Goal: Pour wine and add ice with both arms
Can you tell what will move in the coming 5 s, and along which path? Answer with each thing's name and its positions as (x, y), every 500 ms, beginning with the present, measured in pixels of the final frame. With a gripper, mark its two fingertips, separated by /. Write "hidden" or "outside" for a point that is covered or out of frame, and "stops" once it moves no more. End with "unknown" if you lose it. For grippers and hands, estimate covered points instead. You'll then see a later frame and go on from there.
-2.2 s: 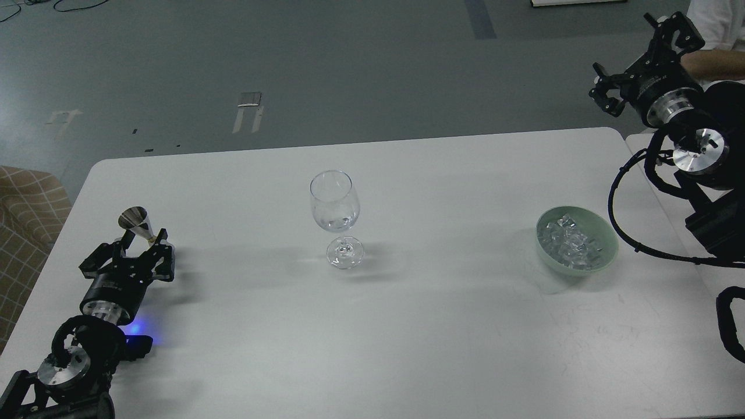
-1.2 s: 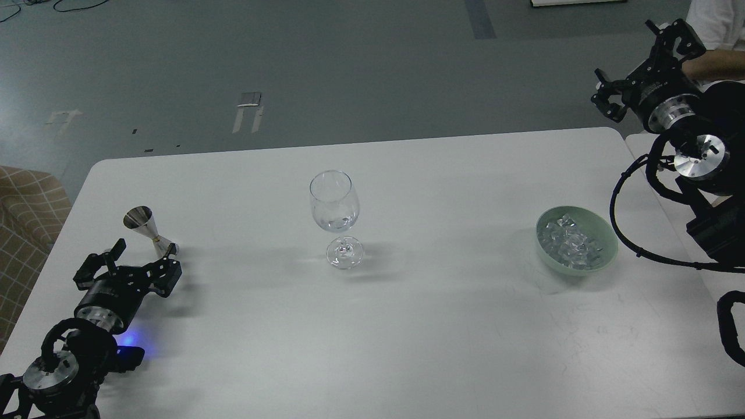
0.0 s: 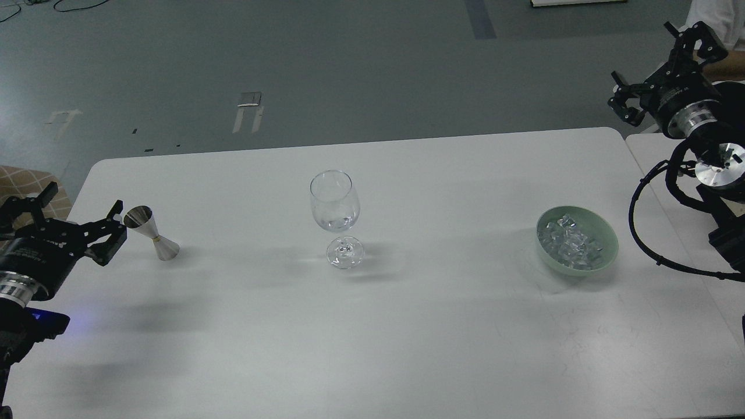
robot's left gripper: (56, 187)/(116, 203) (57, 160)/(119, 186) (121, 102)/(163, 150) (127, 66)/(170, 111) (73, 81)/(135, 112) (80, 99)/(139, 128) (118, 95)/(164, 136) (120, 88)/(167, 129) (125, 85)/(172, 128) (146, 97)/(192, 137) (147, 103)/(193, 143)
robot's right gripper: (667, 30)/(617, 75) (715, 22)/(661, 70) outside/(692, 49) outside/(668, 27) outside/(634, 10) (564, 39)/(613, 26) (564, 76)/(615, 58) (589, 139)/(636, 118) (584, 182)/(622, 165) (570, 213)/(604, 199) (553, 249)/(586, 235)

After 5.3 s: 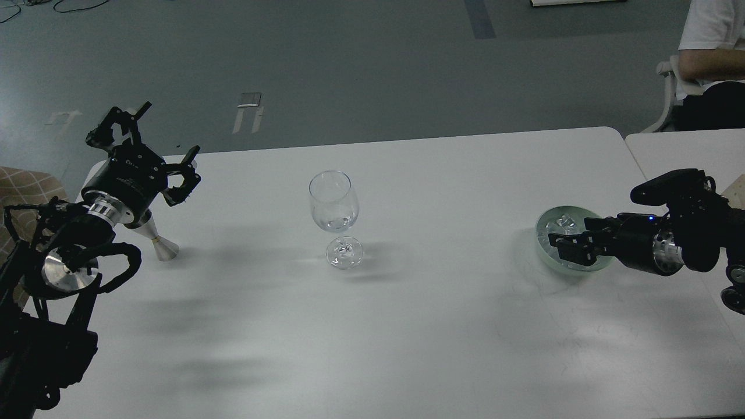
clear ice cube: (574, 240) (574, 240) (574, 240) (574, 240) (574, 240) (574, 240) (574, 240) (574, 239) (573, 236) (571, 230) (540, 159)
robot's right gripper: (551, 243)/(584, 229) (565, 241)/(599, 228) (554, 241)/(582, 230) (557, 244)/(584, 234) (560, 248)/(585, 238) (570, 253)/(596, 243) (566, 247)/(592, 237) (567, 247)/(588, 239) (567, 245)/(577, 241) (572, 244)/(572, 244) (566, 166)/(566, 166)

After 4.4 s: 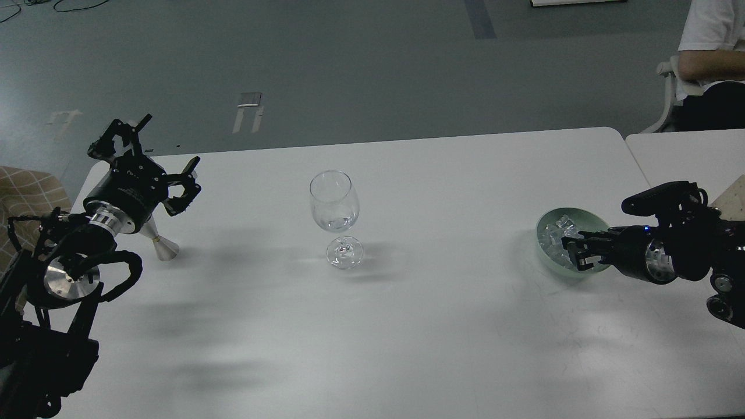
clear ice cube: (574, 237) (543, 167) (479, 141) (419, 142) (361, 145) (347, 154) (342, 159) (341, 161) (337, 166) (338, 217) (338, 219)
robot's right gripper: (571, 245)/(571, 245) (571, 178)/(571, 178) (456, 155)/(456, 155) (363, 148)/(363, 148) (356, 150)/(356, 150) (339, 165)/(339, 165) (335, 167)/(335, 167) (339, 168)/(339, 168) (330, 172)/(332, 171) (322, 181)/(341, 170) (316, 172)/(346, 155)

